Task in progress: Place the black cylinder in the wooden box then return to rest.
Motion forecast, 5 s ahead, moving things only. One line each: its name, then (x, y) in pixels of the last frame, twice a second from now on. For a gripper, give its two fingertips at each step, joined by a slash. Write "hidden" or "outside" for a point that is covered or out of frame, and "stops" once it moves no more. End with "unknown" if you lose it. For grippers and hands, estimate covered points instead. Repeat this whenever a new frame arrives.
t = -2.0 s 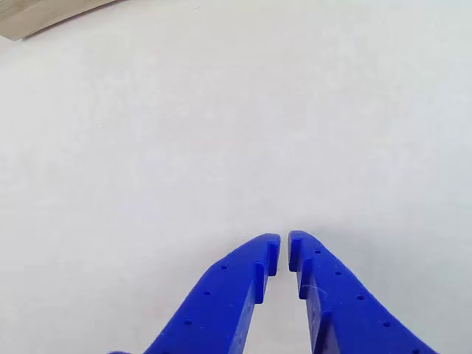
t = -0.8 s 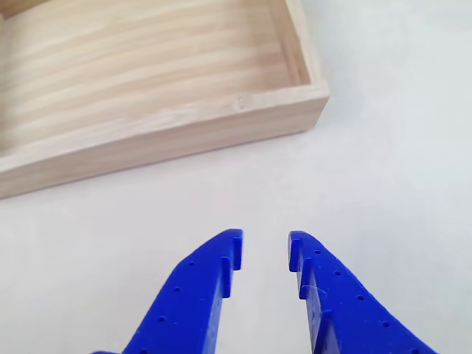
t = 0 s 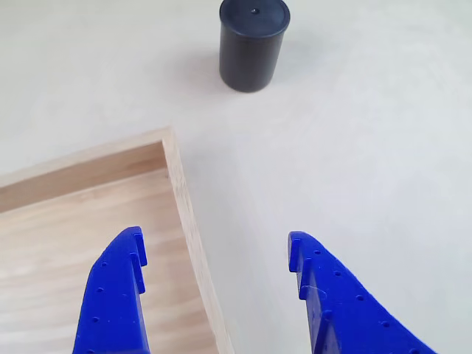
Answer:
black cylinder: (252, 41) (246, 100) (240, 147) (235, 194) (233, 220) (218, 212) (210, 240) (207, 261) (221, 270) (228, 273) (229, 273)
blue robot gripper: (137, 229)/(293, 233) (131, 229)/(293, 234) (127, 230)/(293, 234) (122, 230)/(293, 234) (122, 230)/(293, 234) (122, 230)/(293, 234) (119, 231)/(293, 234) (118, 231)/(293, 234) (145, 229)/(294, 234) (158, 228)/(295, 234) (159, 228)/(295, 234)

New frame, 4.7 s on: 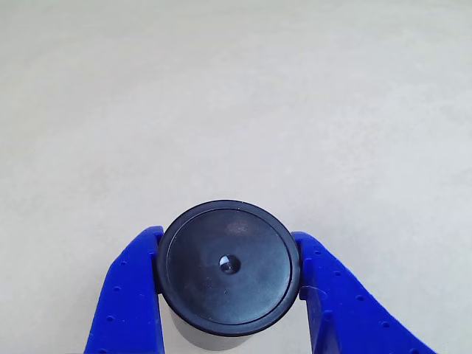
black cylinder: (229, 273) (229, 273) (229, 273) (229, 273) (229, 273) (229, 273) (229, 273) (229, 273) (229, 273) (227, 280) (224, 293)
blue robot gripper: (159, 228)/(295, 234) (159, 228)/(295, 234) (159, 228)/(295, 234) (159, 228)/(295, 233) (159, 227)/(295, 233) (159, 227)/(295, 233) (159, 227)/(295, 233) (159, 227)/(295, 233) (159, 227)/(295, 233) (141, 228)/(294, 233) (113, 230)/(293, 233)

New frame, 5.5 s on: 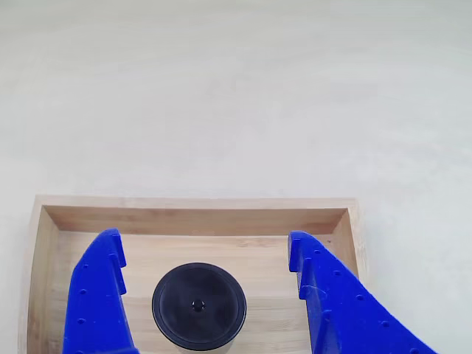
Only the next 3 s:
black cylinder: (199, 310) (191, 299) (238, 201) hidden hidden hidden hidden
blue robot gripper: (115, 230)/(293, 233) (194, 229)/(293, 233) (256, 234)/(293, 233) (276, 236)/(293, 233) stops

